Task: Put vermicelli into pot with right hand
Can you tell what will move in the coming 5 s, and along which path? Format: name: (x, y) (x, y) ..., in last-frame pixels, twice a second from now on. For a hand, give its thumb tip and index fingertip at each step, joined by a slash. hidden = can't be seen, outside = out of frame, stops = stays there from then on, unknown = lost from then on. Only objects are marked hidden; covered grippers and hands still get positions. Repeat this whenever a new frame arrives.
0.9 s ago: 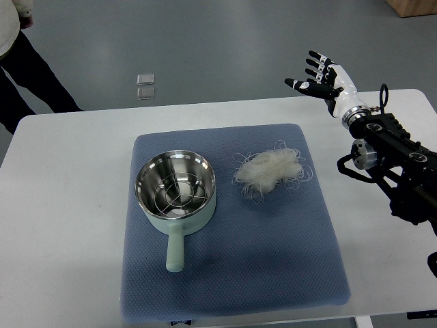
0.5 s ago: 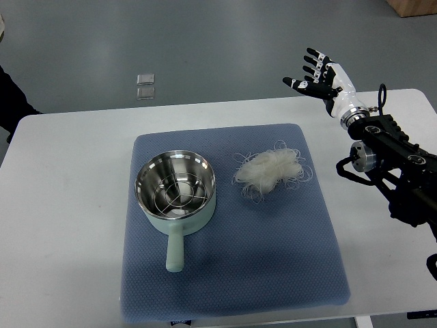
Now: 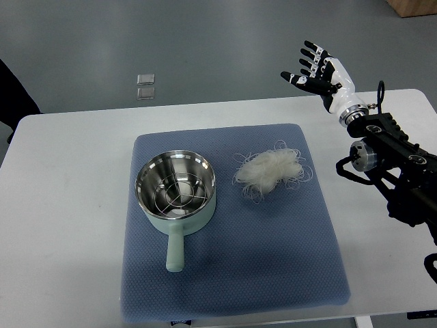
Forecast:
white vermicelli bundle: (271, 171) (271, 171) (271, 171) (271, 171) (271, 171) (271, 171) (269, 157) (241, 135) (171, 130) (168, 172) (170, 184)
black and white robot hand: (282, 74)/(305, 43) (279, 74)/(300, 41) (268, 83)/(281, 44) (255, 124)/(232, 76) (274, 173)/(234, 142) (285, 188)/(244, 162) (276, 169)/(248, 144) (245, 142)/(223, 116) (176, 136)/(149, 105) (171, 175)/(143, 149) (182, 176)/(137, 151)

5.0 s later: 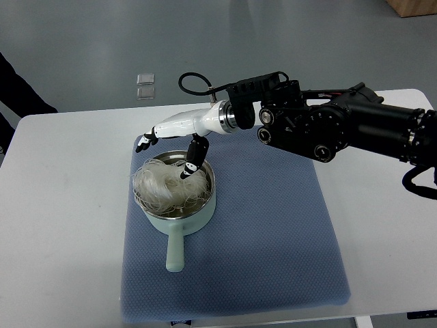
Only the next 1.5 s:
black and white robot hand: (182, 176)/(137, 151) (208, 96)/(191, 52) (268, 67)/(285, 33) (292, 78)/(316, 51)

